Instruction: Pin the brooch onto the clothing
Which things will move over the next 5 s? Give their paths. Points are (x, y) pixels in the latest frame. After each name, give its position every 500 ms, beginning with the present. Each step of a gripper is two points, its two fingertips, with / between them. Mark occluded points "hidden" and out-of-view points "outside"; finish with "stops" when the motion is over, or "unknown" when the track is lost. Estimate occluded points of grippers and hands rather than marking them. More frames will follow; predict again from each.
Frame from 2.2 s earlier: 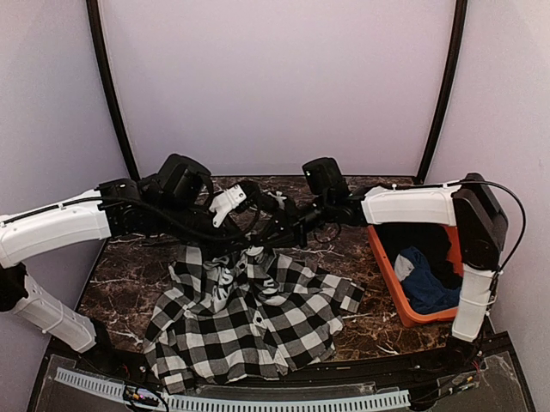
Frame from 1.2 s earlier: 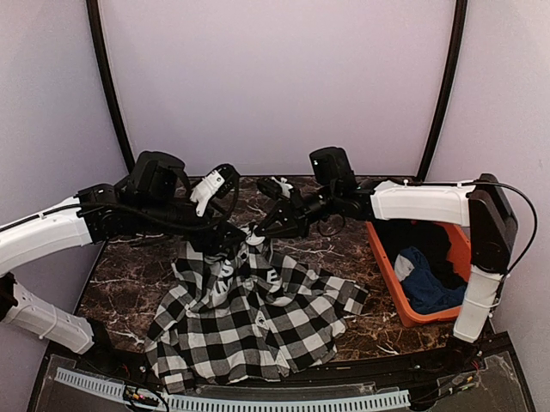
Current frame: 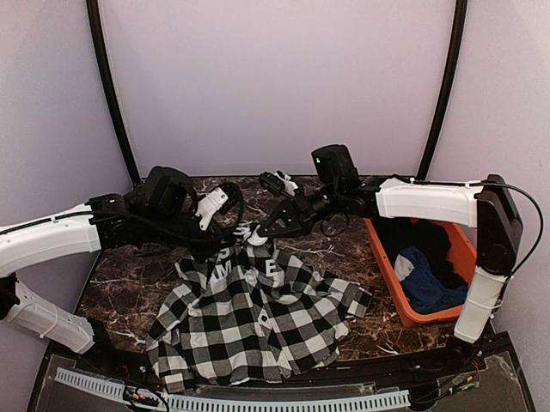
round white brooch: (257, 239) (256, 246) (258, 245) (261, 239) (261, 239) (260, 235) (260, 234) (261, 235) (265, 233) (267, 229) (267, 235)
robot's left gripper: (232, 239)/(233, 240) (226, 234)/(237, 244) (214, 217)/(236, 238) (221, 225)/(242, 250) (220, 219)/(242, 245) (234, 231)/(252, 253) (239, 230)/(250, 242) (245, 234)/(246, 235) (247, 234)/(248, 235) (251, 242)/(252, 243) (245, 239)/(246, 240)
robot's right gripper: (259, 235)/(259, 236) (258, 244)/(258, 245) (259, 245)/(259, 245) (262, 236)/(262, 236) (263, 235)/(263, 236) (263, 232)/(263, 233) (262, 231)/(262, 232) (264, 232)/(264, 233) (268, 232)/(268, 233) (269, 226)/(270, 227) (270, 232)/(270, 232)

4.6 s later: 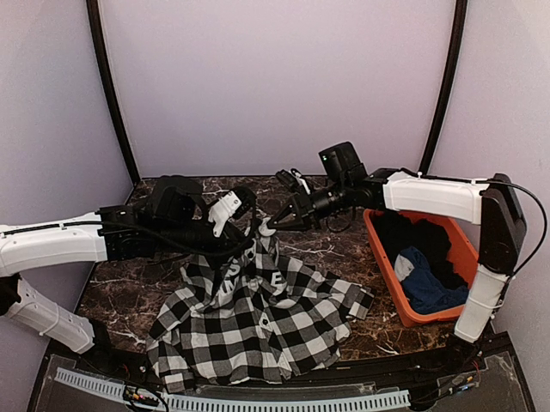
round white brooch: (267, 227) (267, 237) (267, 245) (264, 248) (263, 254) (262, 264) (261, 273) (262, 279) (263, 276) (266, 267) (268, 265)
robot's left gripper: (251, 242)/(252, 243) (245, 238)/(246, 239) (244, 242)/(245, 243) (248, 246)/(249, 248) (250, 251)/(251, 252) (251, 255)/(251, 256) (250, 256)/(253, 261) (253, 257)/(258, 271) (258, 262)/(262, 277) (256, 255)/(262, 286) (253, 257)/(259, 276)
robot's right gripper: (269, 227)/(269, 227) (270, 234)/(271, 235) (269, 246)/(269, 247) (266, 248)/(267, 248) (263, 253)/(263, 253) (262, 263)/(262, 263) (262, 268)/(262, 268) (263, 275)/(263, 275) (264, 271)/(264, 271) (266, 263)/(267, 263) (270, 261)/(270, 262)

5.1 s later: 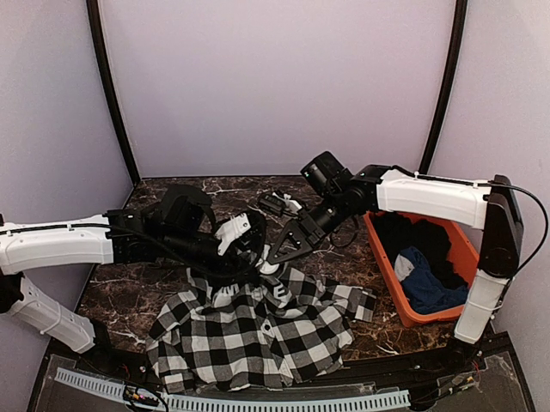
round white brooch: (268, 265) (264, 271) (262, 282) (262, 289) stops
robot's left gripper: (254, 259)/(259, 272) (253, 258)/(253, 259) (251, 257)/(256, 267) (247, 254)/(255, 284) (253, 272)/(249, 308) (246, 244)/(246, 268) (249, 241)/(248, 267) (254, 255)/(250, 280) (258, 262)/(256, 282) (259, 263)/(257, 282) (263, 268)/(260, 288)
robot's right gripper: (269, 262)/(269, 263) (270, 267)/(270, 267) (264, 281)/(264, 281) stops

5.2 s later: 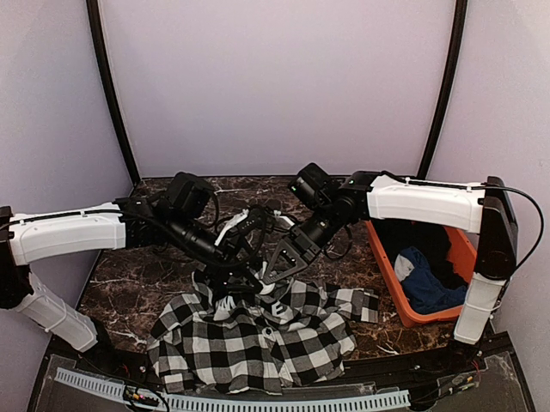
robot's left gripper: (263, 268)/(260, 289) (260, 256)/(256, 277) (262, 262)/(259, 278) (263, 266)/(260, 280) (264, 268)/(261, 283) (259, 252)/(257, 266) (260, 264)/(258, 278) stops

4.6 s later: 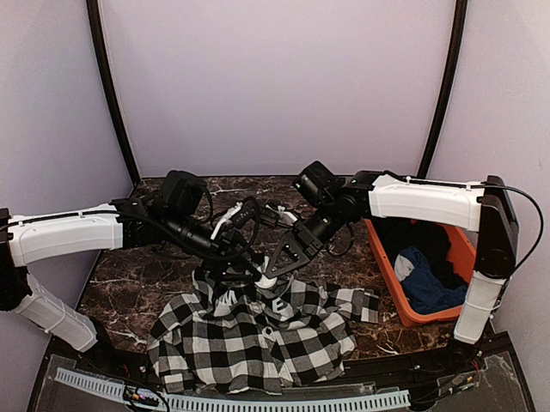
round white brooch: (266, 281) (266, 281) (268, 282) (270, 284) (271, 283) (270, 278) (270, 274) (272, 271) (272, 272) (273, 276) (275, 279)
robot's left gripper: (261, 264)/(259, 278) (262, 262)/(261, 276) (264, 265)/(264, 279) (265, 268)/(266, 281) (266, 268)/(267, 281) (266, 265)/(267, 277) (266, 259)/(267, 270) (269, 256)/(270, 267) (270, 260)/(270, 271) (270, 266)/(270, 275) (271, 269)/(271, 278)
robot's right gripper: (267, 276)/(267, 276) (267, 276)/(267, 276) (269, 278)/(269, 278) (271, 279)/(271, 280) (271, 278)/(271, 279) (270, 275)/(271, 275) (271, 268)/(271, 268) (272, 262)/(272, 263) (274, 265)/(274, 265) (275, 270)/(276, 271) (277, 272)/(277, 273)

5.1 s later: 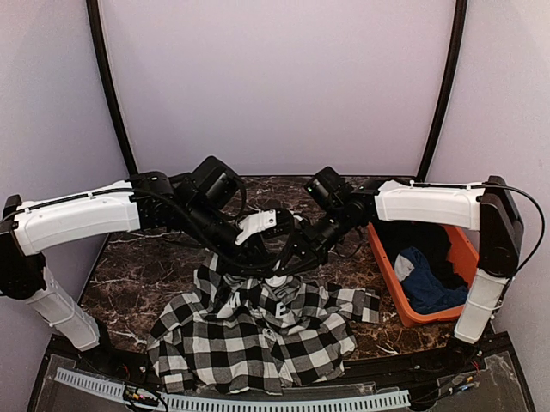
black and white checked shirt: (255, 324) (255, 324) (255, 325) (255, 325) (255, 325) (255, 325) (256, 324) (257, 323) (256, 316) (255, 309) (254, 307)
round white brooch: (276, 280) (276, 277) (278, 280) (280, 282) (280, 282) (277, 278) (279, 262) (279, 256) (276, 255) hidden hidden
robot's left gripper: (271, 269)/(271, 278) (272, 266)/(271, 278) (273, 268)/(273, 279) (275, 274)/(276, 284) (273, 273)/(274, 284) (270, 268)/(270, 280) (249, 270)/(250, 294) (223, 237)/(236, 267) (224, 239)/(225, 240) (206, 219)/(213, 227) (192, 203)/(220, 226)
robot's right gripper: (277, 272)/(277, 273) (277, 270)/(277, 271) (278, 271)/(278, 271) (281, 276)/(282, 277) (281, 276)/(282, 276) (279, 272)/(279, 272) (282, 253)/(282, 254) (282, 252)/(282, 252) (277, 252)/(277, 254) (269, 240)/(271, 246) (277, 259)/(290, 253)

